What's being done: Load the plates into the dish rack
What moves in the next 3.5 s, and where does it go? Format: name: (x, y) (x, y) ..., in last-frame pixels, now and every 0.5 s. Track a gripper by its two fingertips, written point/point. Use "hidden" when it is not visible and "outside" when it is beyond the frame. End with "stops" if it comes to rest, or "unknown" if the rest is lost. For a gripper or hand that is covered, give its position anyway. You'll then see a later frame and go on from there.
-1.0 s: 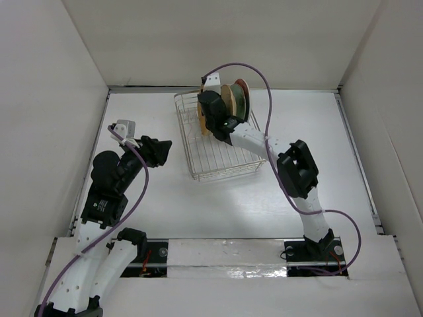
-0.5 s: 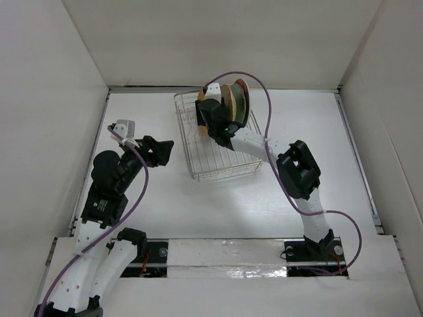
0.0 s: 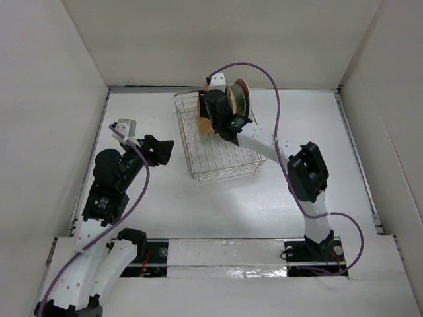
robot's left gripper: (155, 139)/(172, 141) (155, 139)/(172, 141) (155, 139)/(172, 141) (155, 139)/(172, 141) (155, 139)/(172, 141) (155, 139)/(172, 141) (154, 139)/(172, 141) (146, 138)/(165, 140)
robot's right gripper: (205, 103)/(215, 101) (214, 107)/(215, 107) (214, 102)/(215, 101) (213, 101)/(214, 100) (214, 102)/(214, 102) (209, 104)/(216, 103) (206, 105)/(224, 101) (248, 121)/(269, 120)

